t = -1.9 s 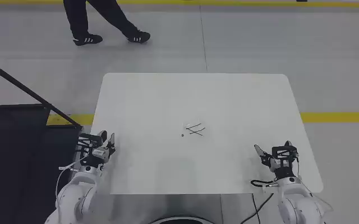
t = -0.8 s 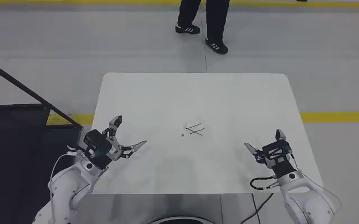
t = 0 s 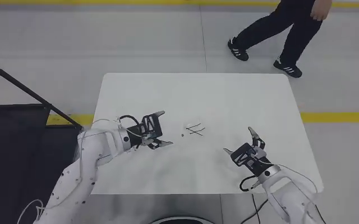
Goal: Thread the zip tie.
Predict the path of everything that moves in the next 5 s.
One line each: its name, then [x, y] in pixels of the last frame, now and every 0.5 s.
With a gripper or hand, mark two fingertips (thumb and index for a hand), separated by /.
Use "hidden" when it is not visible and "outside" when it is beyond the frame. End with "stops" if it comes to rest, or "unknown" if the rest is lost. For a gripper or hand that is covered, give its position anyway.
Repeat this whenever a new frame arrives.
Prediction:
human hand: [328, 14]/[324, 20] [357, 35]/[349, 41] outside outside outside outside outside outside outside outside outside
robot's left gripper: [162, 108]/[172, 145] [174, 107]/[172, 142] [184, 111]/[175, 142] [195, 116]/[175, 139] [194, 114]/[175, 138] [195, 119]/[184, 131] [195, 121]/[185, 131] [193, 123]/[183, 133] [192, 125]/[184, 132] [189, 127]/[187, 130] [189, 126]/[188, 126]

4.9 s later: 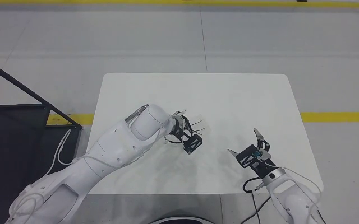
black zip tie: [195, 124] [197, 119] [189, 128] [189, 134] [192, 139] [194, 144] [195, 146] [195, 147] [196, 145] [195, 144] [196, 147]
robot's left gripper: [188, 127]/[188, 127] [190, 123]/[190, 123] [182, 132]/[181, 132] [179, 137]/[178, 137] [182, 143]/[182, 143] [184, 145]/[183, 146] [184, 147]/[184, 147] [185, 148]/[185, 148] [188, 143]/[183, 147] [185, 127]/[177, 149] [183, 128]/[177, 160]
robot's right gripper: [227, 151]/[257, 128] [227, 150]/[257, 127] [206, 164]/[230, 134] [207, 164]/[231, 133] [205, 165]/[221, 136] [200, 166]/[212, 138] [199, 151]/[202, 140] [199, 146]/[200, 143] [200, 144]/[200, 144] [199, 142]/[199, 142] [196, 145]/[197, 145]

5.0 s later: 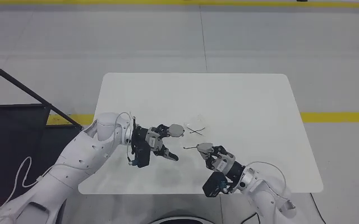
black zip tie: [196, 147] [200, 143] [204, 139] [210, 136] [211, 134] [210, 133] stops
robot's left gripper: [183, 128]/[177, 160] [183, 126]/[178, 160] [184, 122]/[180, 158] [188, 114]/[191, 151] [187, 114]/[189, 156] [189, 114]/[194, 150] [197, 123]/[199, 140] [202, 122]/[203, 138] [206, 122]/[206, 134] [207, 125]/[207, 130] [205, 127]/[205, 127]
robot's right gripper: [196, 145]/[197, 145] [206, 138]/[206, 138] [208, 138]/[208, 138] [217, 136]/[217, 136] [214, 133]/[214, 133] [214, 132]/[214, 132] [217, 131]/[217, 131] stops

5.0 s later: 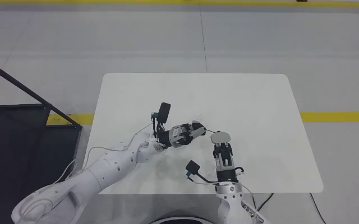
black zip tie: [210, 131] [206, 129] [201, 127] [199, 127] [198, 128] [198, 128] [198, 129] [202, 123] [203, 120] [201, 120] [200, 120]
robot's left gripper: [205, 127]/[205, 127] [199, 124]/[199, 124] [194, 123]/[194, 124] [191, 124]/[191, 124] [190, 125]/[190, 125] [192, 125]/[192, 126] [192, 125]/[192, 125] [188, 111]/[191, 139] [194, 112]/[195, 131] [199, 114]/[200, 125] [201, 114]/[201, 122]
robot's right gripper: [218, 131]/[218, 130] [206, 143]/[227, 127] [203, 143]/[229, 125] [196, 160]/[218, 125] [200, 160]/[219, 124] [202, 138]/[208, 127] [204, 132]/[204, 132] [210, 126]/[210, 126] [210, 125]/[211, 124] [210, 125]/[210, 124] [207, 125]/[208, 125]

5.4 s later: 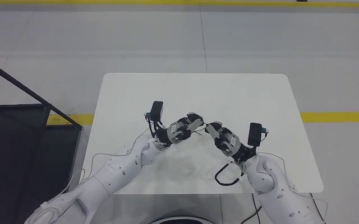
black zip tie: [199, 121] [199, 121] [198, 120] [190, 117] [183, 114] [176, 112] [174, 112] [174, 112] [170, 108] [162, 102] [154, 99]
robot's left gripper: [201, 115]/[202, 121] [201, 117]/[201, 118] [199, 115]/[199, 115] [187, 111]/[187, 111] [186, 110]/[186, 110] [173, 108]/[173, 108] [175, 108]/[175, 108] [175, 108]/[176, 108] [173, 106]/[173, 106] [157, 96]/[157, 96] [153, 95]/[153, 95]
robot's right gripper: [207, 124]/[207, 124] [207, 124]/[207, 124] [207, 126]/[210, 119] [200, 157]/[215, 124] [193, 163]/[208, 126] [183, 157]/[202, 127] [182, 155]/[201, 127] [187, 144]/[198, 128] [184, 141]/[196, 124] [177, 145]/[198, 118] [182, 137]/[193, 124]

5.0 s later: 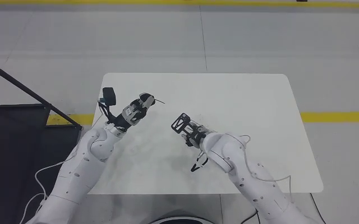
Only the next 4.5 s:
robot's right gripper: [182, 137]/[192, 125] [183, 137]/[192, 127] [185, 135]/[191, 128] [187, 132]/[190, 129] [185, 136]/[193, 127] [185, 136]/[193, 128] [187, 133]/[190, 130] [189, 130]/[189, 130] [190, 130]/[190, 130] [191, 127]/[191, 127]

